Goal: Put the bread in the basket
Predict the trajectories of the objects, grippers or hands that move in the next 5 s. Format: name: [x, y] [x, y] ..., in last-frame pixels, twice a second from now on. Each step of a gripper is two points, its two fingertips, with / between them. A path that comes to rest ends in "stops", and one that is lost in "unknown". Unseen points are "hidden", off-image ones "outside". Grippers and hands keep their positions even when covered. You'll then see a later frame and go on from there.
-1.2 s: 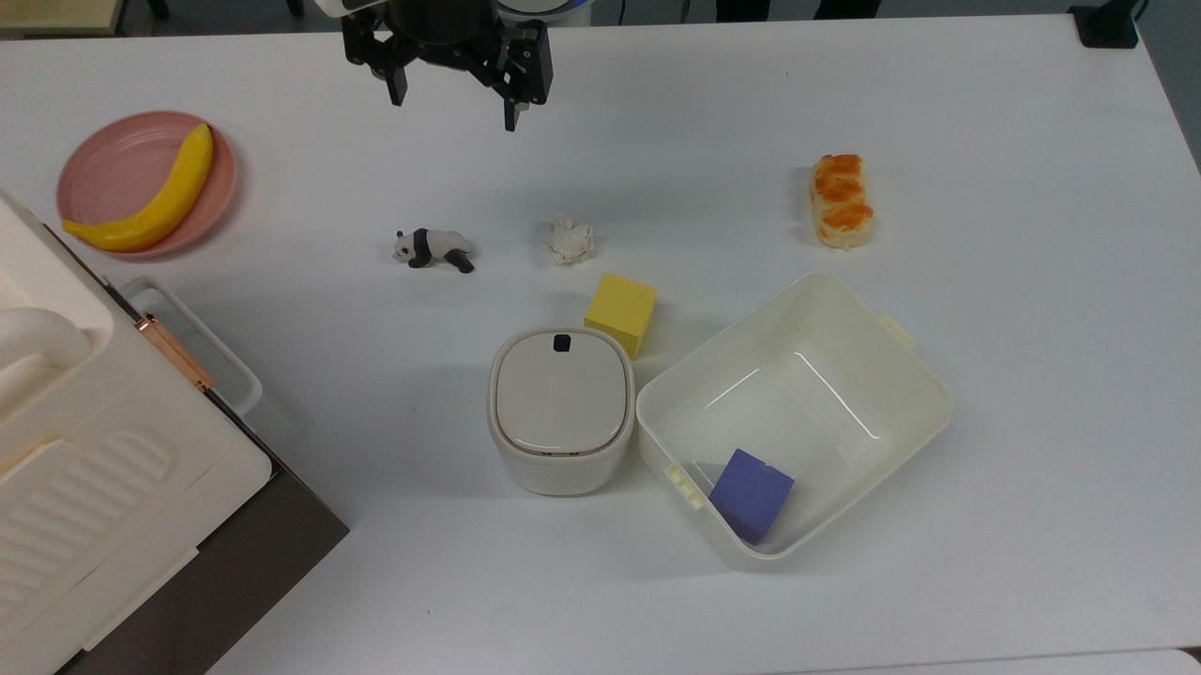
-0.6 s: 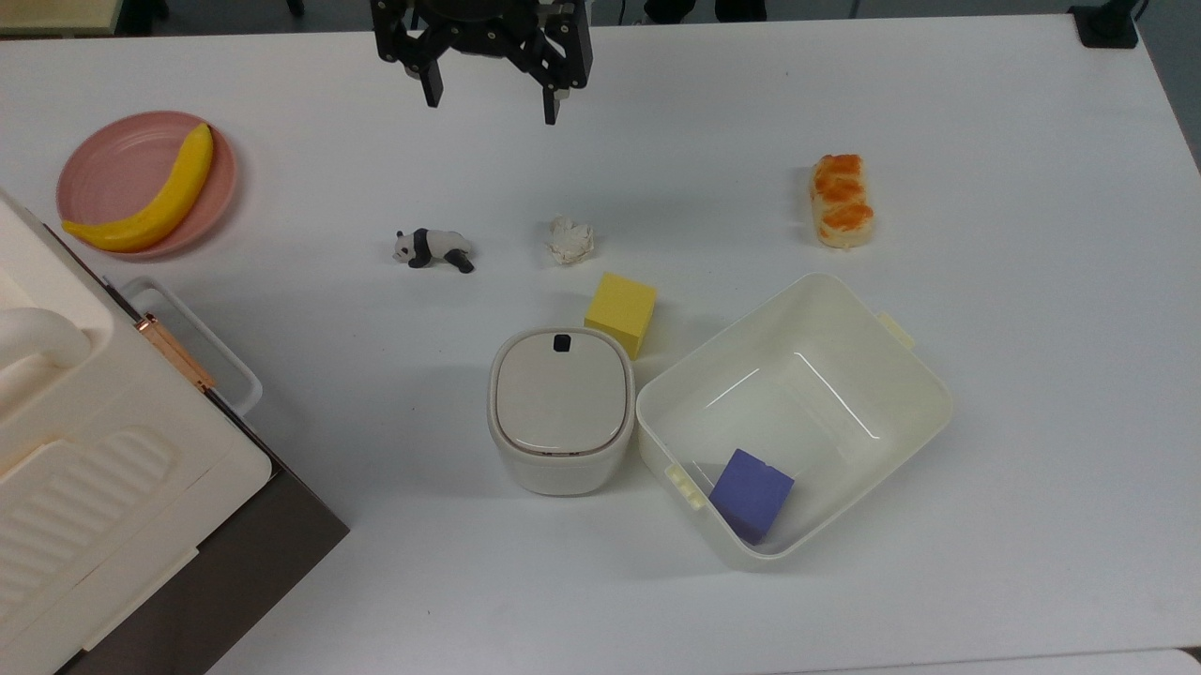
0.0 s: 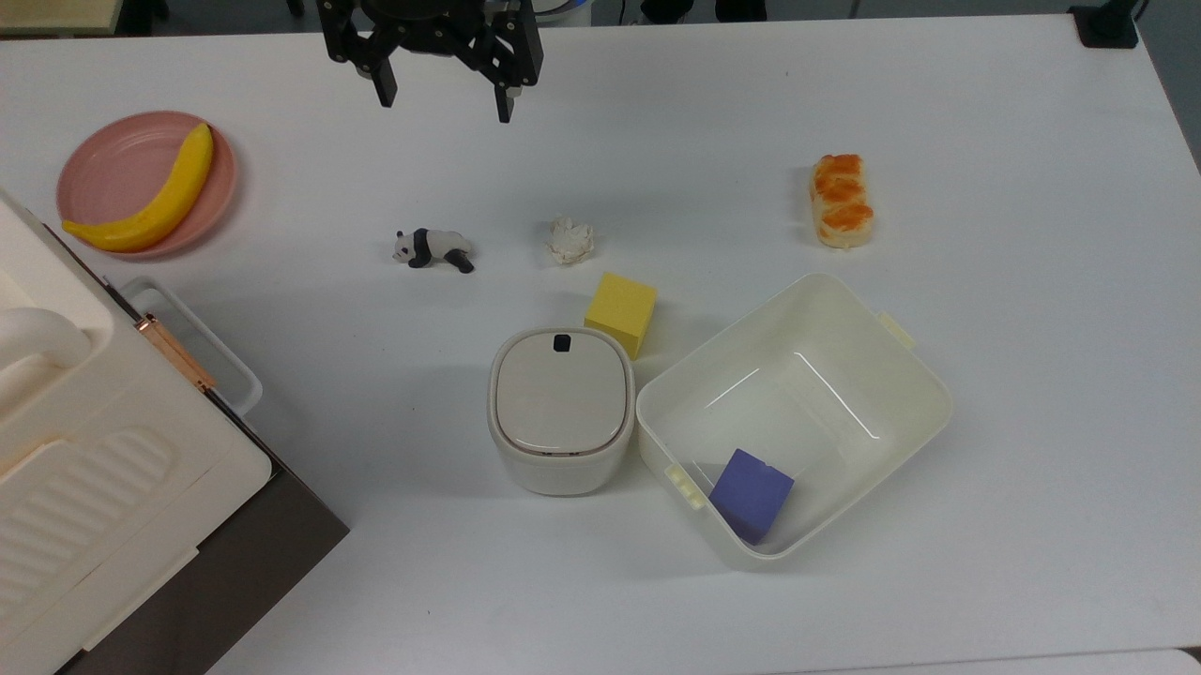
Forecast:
golden bread loaf: [841, 201] [841, 201] [841, 201] [841, 201] [841, 201] [841, 201] [841, 201] [839, 201] [834, 197] [795, 184] [753, 223]
gripper: [393, 99]/[501, 114] [414, 105]/[522, 116] [414, 108]/[522, 115] [440, 109]/[547, 109] [617, 105]/[715, 88] [785, 128]/[867, 109] [815, 181]/[886, 166] [815, 198]/[871, 188] [837, 196]/[849, 195] [800, 137]/[807, 137] [743, 207]/[758, 208]

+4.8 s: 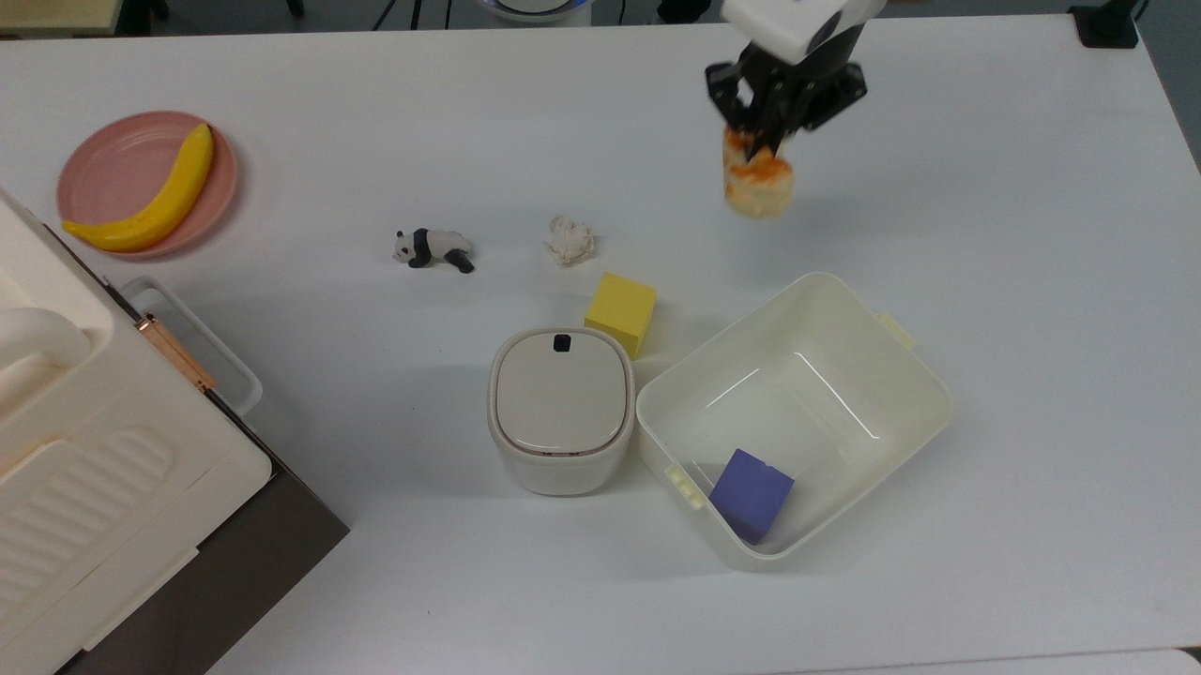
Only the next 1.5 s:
golden bread loaf: [754, 173] [768, 325] [832, 443] [826, 429]
gripper: [752, 155]/[764, 155] [738, 286]/[774, 293] [686, 263]/[787, 287] [484, 131]/[589, 147]

